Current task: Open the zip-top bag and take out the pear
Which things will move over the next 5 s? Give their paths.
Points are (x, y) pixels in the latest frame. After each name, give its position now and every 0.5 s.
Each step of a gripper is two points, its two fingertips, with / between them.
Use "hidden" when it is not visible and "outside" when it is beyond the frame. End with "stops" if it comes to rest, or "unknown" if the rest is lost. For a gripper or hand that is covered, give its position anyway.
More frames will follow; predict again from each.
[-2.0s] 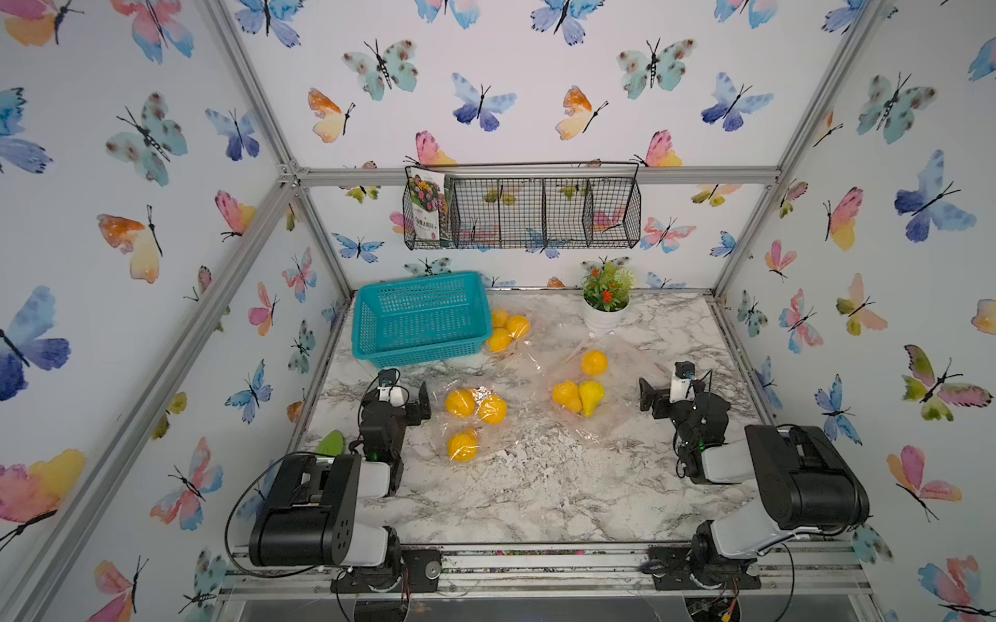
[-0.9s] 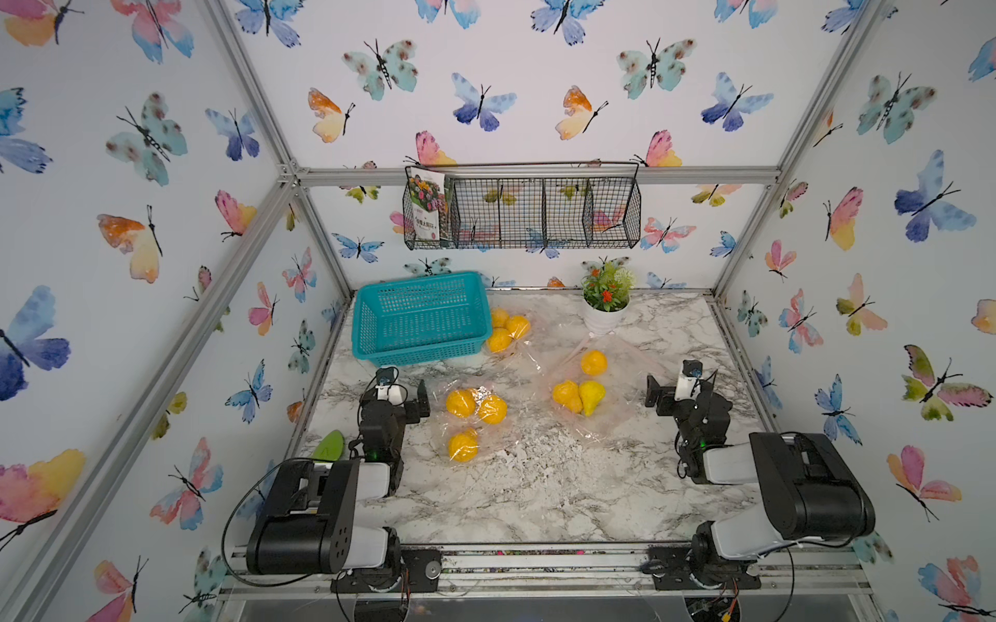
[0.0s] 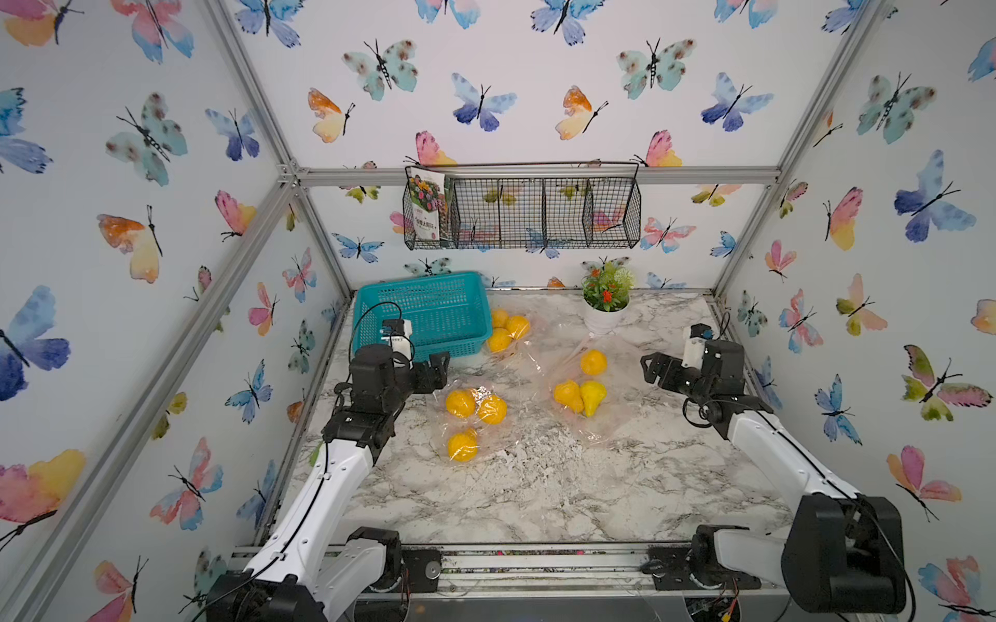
clear zip-top bag of fruit: (593, 386) (593, 386) (602, 381) (618, 331) (580, 378) (546, 406) (529, 407) (529, 407) (529, 407) (527, 397) (525, 396)
yellow pear: (591, 397) (591, 397) (608, 383) (627, 372) (595, 409) (575, 433) (572, 437) (572, 439) (571, 440) (553, 430) (524, 430)
left gripper: (448, 355)/(431, 356) (453, 362)/(434, 362) (461, 350)/(439, 353) (481, 325)/(450, 323) (498, 338)/(474, 330) (508, 352)/(490, 341) (507, 366)/(492, 353) (505, 374)/(491, 361) (503, 382)/(490, 369) (517, 363)/(510, 356) (529, 367)/(525, 363)
right gripper: (641, 359)/(655, 355) (633, 361)/(646, 353) (643, 328)/(652, 323) (621, 295)/(629, 291) (545, 358)/(557, 349) (505, 400)/(525, 383) (517, 405)/(542, 383) (527, 401)/(545, 388) (537, 396)/(547, 392) (557, 372)/(573, 364) (573, 353)/(591, 330)

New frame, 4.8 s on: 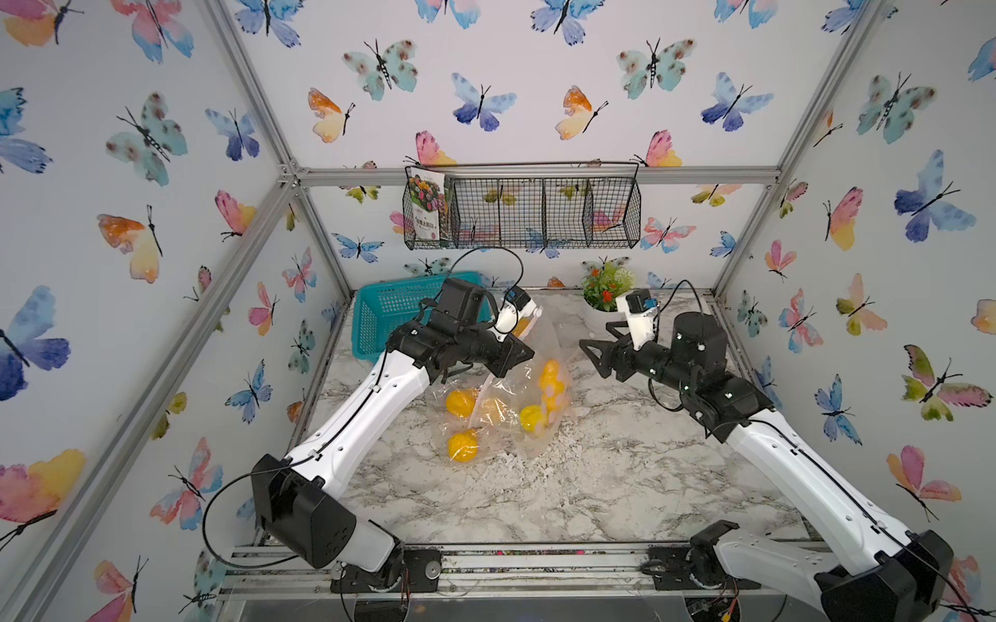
clear zip-top bag of fruit: (524, 386) (526, 412) (526, 416) (526, 419) (526, 421) (528, 421) (532, 420) (538, 416) (544, 411) (545, 414) (543, 423)
yellow pear: (532, 417) (512, 451) (510, 458) (509, 462) (509, 461) (509, 459) (509, 457) (520, 454) (532, 450) stops
left gripper: (534, 353)/(529, 348) (523, 389)/(518, 384) (524, 392)/(519, 387) (530, 391)/(522, 376) (538, 381)/(533, 369) (536, 377)/(534, 370) (521, 381)/(518, 375) (512, 389)/(509, 383) (502, 397)/(499, 391) (499, 394)/(495, 390) (509, 392)/(501, 378)
right gripper: (579, 342)/(607, 325) (565, 370)/(566, 337) (548, 370)/(551, 355) (538, 371)/(542, 366) (539, 373)/(542, 369) (543, 375)/(546, 371) (551, 376)/(554, 372) (556, 374)/(559, 369) (562, 372)/(565, 367) (561, 378)/(564, 374) (556, 392)/(558, 387)

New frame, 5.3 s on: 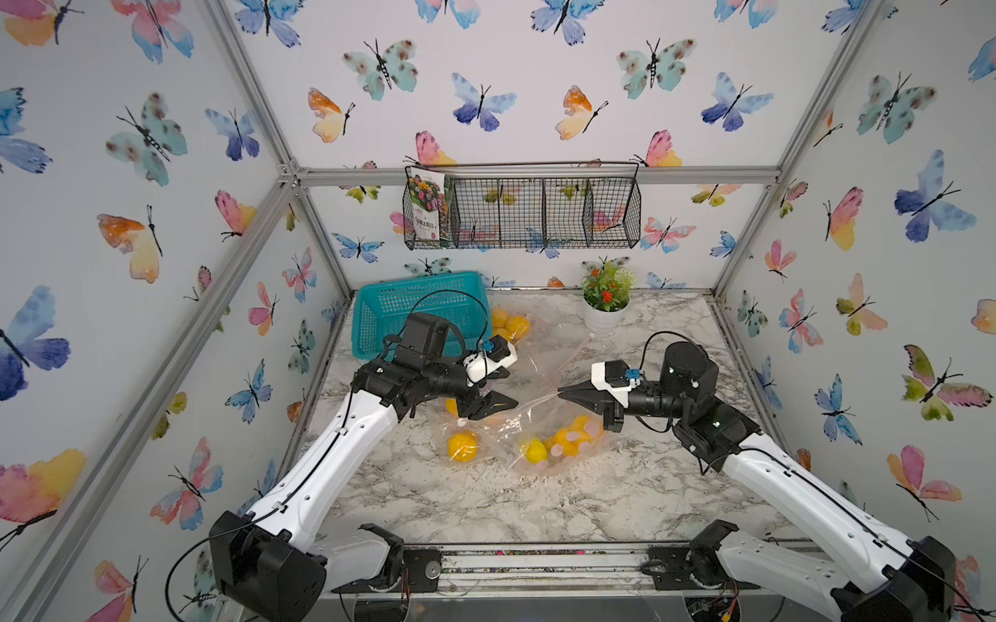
clear zip-top bag of fruit: (548, 425) (547, 425) (547, 418) (547, 408) (556, 394) (588, 378) (582, 394) (582, 392) (591, 398) (610, 408) (600, 414)
yellow pear: (535, 451) (535, 451) (536, 451) (536, 451) (546, 446) (586, 431) (593, 452) (568, 449) (582, 454) (627, 458) (636, 456)
left gripper: (518, 404)/(509, 375) (510, 415)/(503, 390) (518, 409)/(512, 389) (535, 390)/(529, 377) (559, 368)/(553, 360) (594, 348)/(589, 342) (575, 374)/(570, 370) (585, 365)/(580, 361) (593, 365)/(588, 361) (562, 389)/(556, 383) (546, 405)/(540, 400)
right gripper: (557, 393)/(559, 389) (557, 395)/(559, 390) (564, 379)/(566, 375) (576, 354)/(579, 350) (596, 329)/(606, 326) (632, 325)/(657, 322) (593, 368)/(601, 361) (584, 373)/(593, 364) (615, 370)/(618, 355) (604, 379)/(605, 361) (577, 390)/(579, 375)

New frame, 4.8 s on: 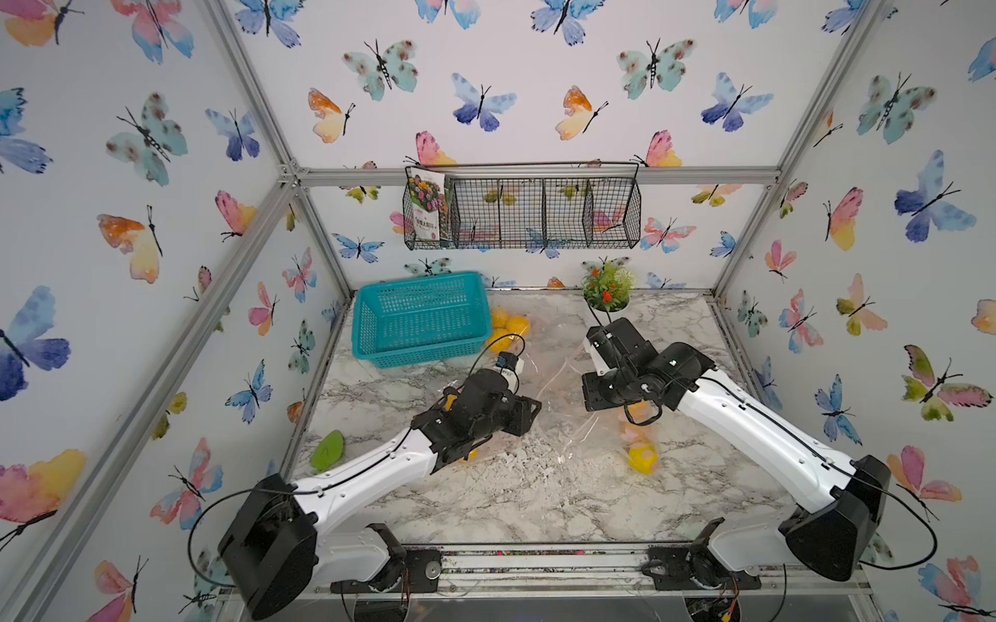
clear zip-top bag of fruit: (604, 414) (594, 416) (583, 419) (577, 421) (579, 417) (580, 417) (586, 426) (593, 431) stops
yellow pear: (643, 457) (627, 453) (615, 450) (613, 451) (618, 451) (619, 453) (622, 456) stops
left gripper: (542, 406)/(535, 401) (553, 404)/(547, 399) (557, 409)/(551, 403) (549, 423)/(543, 412) (540, 429)/(537, 417) (543, 421)/(534, 404) (555, 416)/(548, 399) (576, 421)/(570, 406) (576, 425)/(568, 414) (577, 445)/(573, 429) (568, 446)/(565, 429)
right gripper: (584, 393)/(584, 376) (567, 386)/(573, 372) (549, 383)/(558, 373) (535, 383)/(545, 372) (599, 373)/(608, 361) (599, 384)/(608, 372) (590, 406)/(601, 392) (587, 415)/(593, 400) (587, 417)/(593, 401) (593, 412)/(593, 395) (584, 415)/(592, 402)

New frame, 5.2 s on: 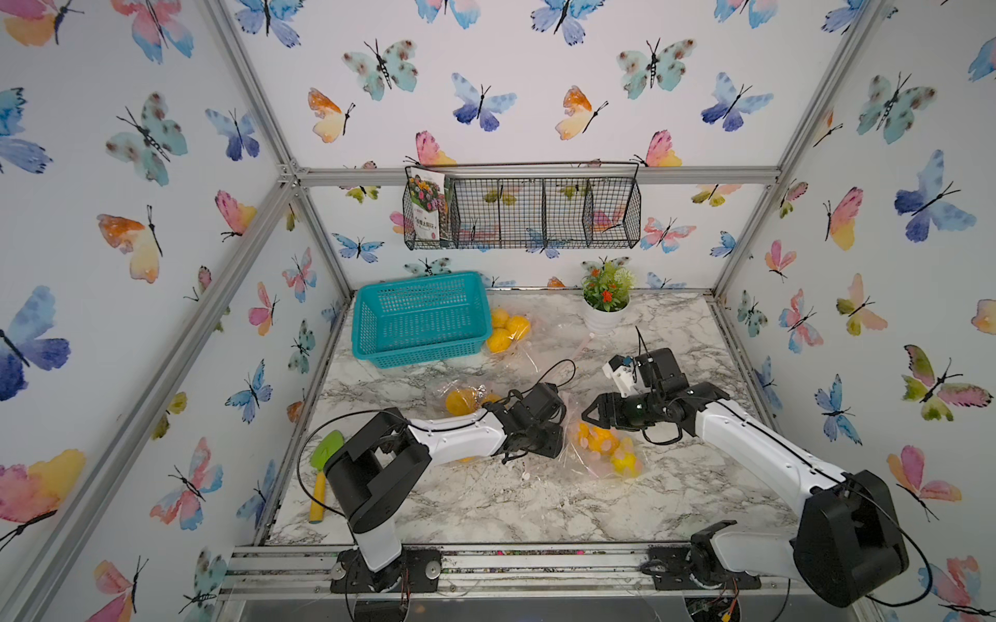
clear zip-top bag of fruit: (596, 435) (596, 435) (596, 433) (593, 429) (590, 427) (586, 434) (588, 441) (587, 451) (590, 459) stops
yellow pear: (624, 460) (621, 460) (621, 458) (623, 457) (622, 457) (608, 473) (604, 483) (591, 492) (580, 502) stops
right gripper: (580, 417)/(591, 404) (576, 440)/(579, 423) (582, 430)/(580, 413) (571, 437)/(576, 424) (563, 435)/(574, 425) (564, 426)/(575, 417) (568, 425)/(578, 417) (568, 420)/(580, 414) (591, 412)/(603, 405) (613, 426)/(627, 417) (608, 436)/(624, 426)

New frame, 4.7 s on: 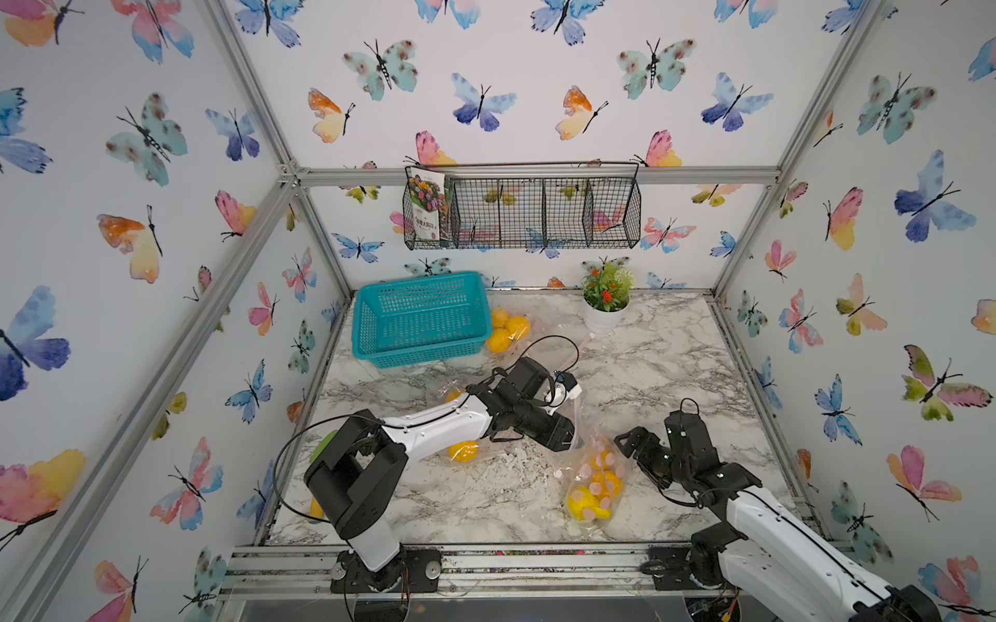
clear zip-top bag of fruit: (593, 460) (593, 463) (593, 466) (588, 448) (577, 428) (577, 433) (577, 435) (572, 426) (569, 431) (569, 436) (571, 440)
yellow pear: (582, 504) (588, 508) (593, 512) (602, 489) (605, 462) (597, 472) (595, 476) (603, 460) (600, 463) (598, 468) (598, 473)
left gripper: (568, 446)/(573, 428) (566, 450)/(570, 431) (564, 453)/(567, 434) (555, 457)/(552, 439) (523, 453)/(520, 436) (531, 438)/(526, 423) (545, 437)/(537, 421) (513, 436)/(512, 419) (505, 429)/(502, 413) (517, 433)/(514, 418) (532, 440)/(529, 425)
right gripper: (613, 440)/(630, 431) (604, 434)/(621, 424) (594, 431)/(610, 420) (587, 419)/(601, 411) (592, 402)/(603, 393) (595, 417)/(605, 404) (596, 421)/(605, 407) (612, 407)/(618, 387) (612, 408)/(616, 388) (607, 409)/(613, 392) (602, 409)/(610, 395)

